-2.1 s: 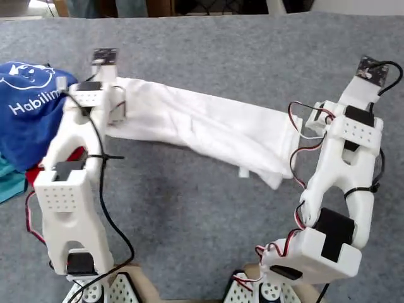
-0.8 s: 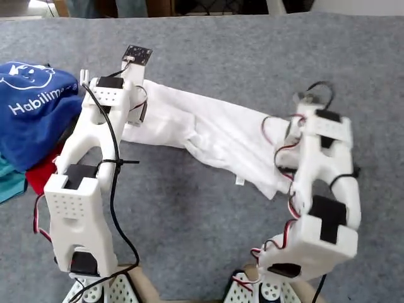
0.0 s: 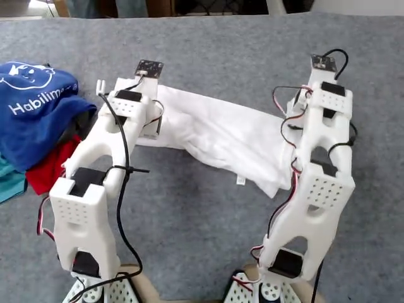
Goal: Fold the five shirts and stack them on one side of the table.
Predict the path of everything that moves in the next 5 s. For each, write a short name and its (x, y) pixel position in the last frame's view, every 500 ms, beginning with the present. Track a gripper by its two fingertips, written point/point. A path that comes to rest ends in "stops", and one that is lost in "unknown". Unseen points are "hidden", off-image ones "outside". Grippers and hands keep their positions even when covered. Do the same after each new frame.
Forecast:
left gripper: (146, 138)/(133, 134) (140, 141)/(129, 136) (143, 140)/(131, 135) (145, 139)/(133, 135) (142, 141)/(131, 135) (144, 140)/(132, 135) (141, 130)/(128, 127) (136, 119)/(122, 117) (143, 117)/(129, 116) (159, 122)/(145, 121) (173, 127)/(159, 126)
right gripper: (288, 126)/(311, 131) (303, 116)/(322, 121) (294, 129)/(314, 136) (285, 143)/(306, 151) (282, 147)/(302, 153) (282, 144)/(300, 147) stops

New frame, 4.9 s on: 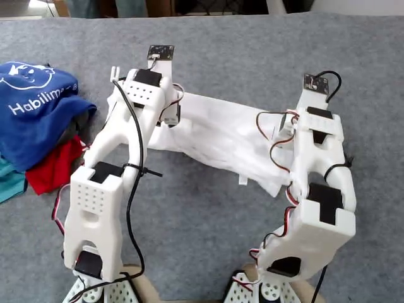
left gripper: (172, 126)/(158, 125) (175, 131)/(161, 130) (174, 129)/(162, 128) (170, 128)/(163, 128) (183, 123)/(176, 121) (171, 118)/(164, 118) (152, 114)/(144, 115) (135, 112)/(126, 114) (129, 117)/(118, 117) (150, 108)/(140, 107) (165, 104)/(154, 103)
right gripper: (283, 146)/(301, 150) (283, 146)/(301, 150) (283, 146)/(301, 150) (283, 146)/(301, 150) (283, 146)/(301, 150) (284, 141)/(303, 145) (285, 134)/(305, 139) (285, 128)/(306, 133) (283, 123)/(305, 129) (284, 115)/(307, 121) (288, 121)/(309, 126)

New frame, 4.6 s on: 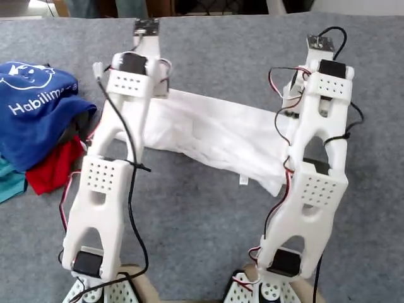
white shirt: (205, 130) (205, 130) (205, 130) (205, 130) (205, 130) (205, 130) (205, 130) (207, 131) (206, 130) (198, 124) (171, 115)
left gripper: (156, 105)/(145, 105) (167, 103)/(156, 103) (166, 103)/(155, 102) (147, 104)/(136, 103) (131, 105)/(121, 105) (129, 107)/(121, 106) (126, 108)/(121, 107) (125, 107)/(119, 107) (126, 107)/(115, 107) (106, 98)/(91, 98) (63, 103)/(48, 106)
right gripper: (285, 114)/(307, 119) (289, 122)/(310, 128) (288, 131)/(309, 137) (281, 140)/(302, 145) (275, 147)/(296, 152) (274, 149)/(295, 154) (276, 150)/(295, 155) (282, 150)/(295, 155) (275, 149)/(283, 152) (278, 122)/(284, 124) (216, 103)/(222, 102)

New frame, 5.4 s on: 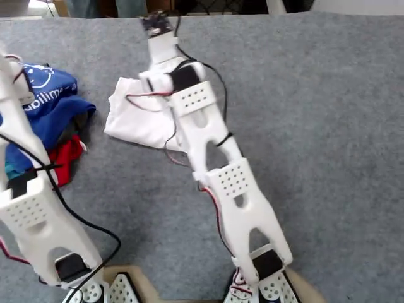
white shirt: (155, 109) (148, 111) (146, 112) stops
left gripper: (30, 111)/(16, 117) (21, 117)/(7, 125) (19, 119)/(5, 126) (18, 119)/(4, 127) (58, 105)/(43, 109) (96, 101)/(81, 102) (132, 101)/(117, 100) (140, 102)/(126, 101) (118, 110)/(104, 109) (110, 121)/(96, 119) (111, 117)/(96, 115)
right gripper: (164, 102)/(170, 100) (137, 110)/(143, 107) (127, 117)/(135, 112) (119, 120)/(133, 111) (187, 91)/(207, 85) (213, 86)/(234, 84) (225, 89)/(245, 90) (229, 90)/(249, 92) (228, 92)/(248, 94) (228, 92)/(248, 94) (209, 94)/(229, 93)

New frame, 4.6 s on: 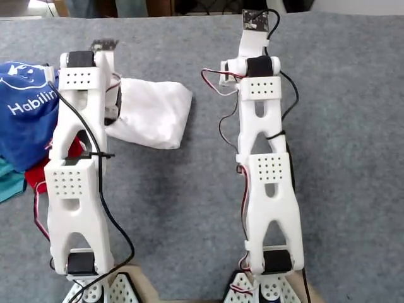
left gripper: (109, 124)/(95, 121) (111, 115)/(96, 114) (105, 118)/(89, 118) (98, 133)/(81, 133) (99, 129)/(83, 129) (111, 103)/(95, 103) (110, 98)/(94, 98) (105, 99)/(89, 99) (103, 107)/(87, 107) (110, 114)/(95, 114) (71, 102)/(56, 105)
right gripper: (228, 92)/(248, 94) (205, 95)/(224, 93) (190, 96)/(210, 93) (181, 101)/(199, 97) (188, 107)/(204, 104) (195, 102)/(211, 97) (195, 102)/(212, 98) (194, 105)/(211, 101) (197, 106)/(213, 104) (215, 102)/(232, 102) (184, 106)/(199, 108)

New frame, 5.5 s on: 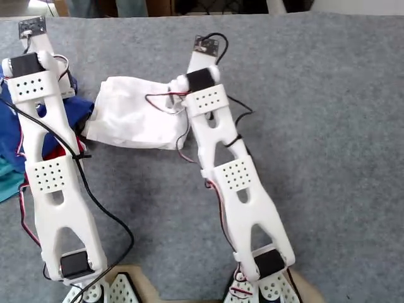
white shirt: (142, 114) (141, 114) (141, 114) (168, 112) (198, 120) (206, 126) stops
left gripper: (69, 104)/(54, 107) (70, 104)/(55, 107) (71, 104)/(56, 107) (71, 104)/(56, 107) (71, 104)/(56, 107) (88, 109)/(72, 112) (128, 124)/(110, 128) (161, 137)/(131, 144) (168, 140)/(140, 147) (171, 140)/(147, 146) (169, 139)/(151, 142)
right gripper: (174, 114)/(188, 116) (163, 120)/(177, 123) (165, 122)/(178, 125) (199, 111)/(212, 117) (231, 123)/(246, 127) (241, 129)/(259, 131) (257, 111)/(278, 117) (266, 107)/(287, 113) (267, 106)/(288, 112) (263, 107)/(284, 113) (255, 114)/(276, 119)

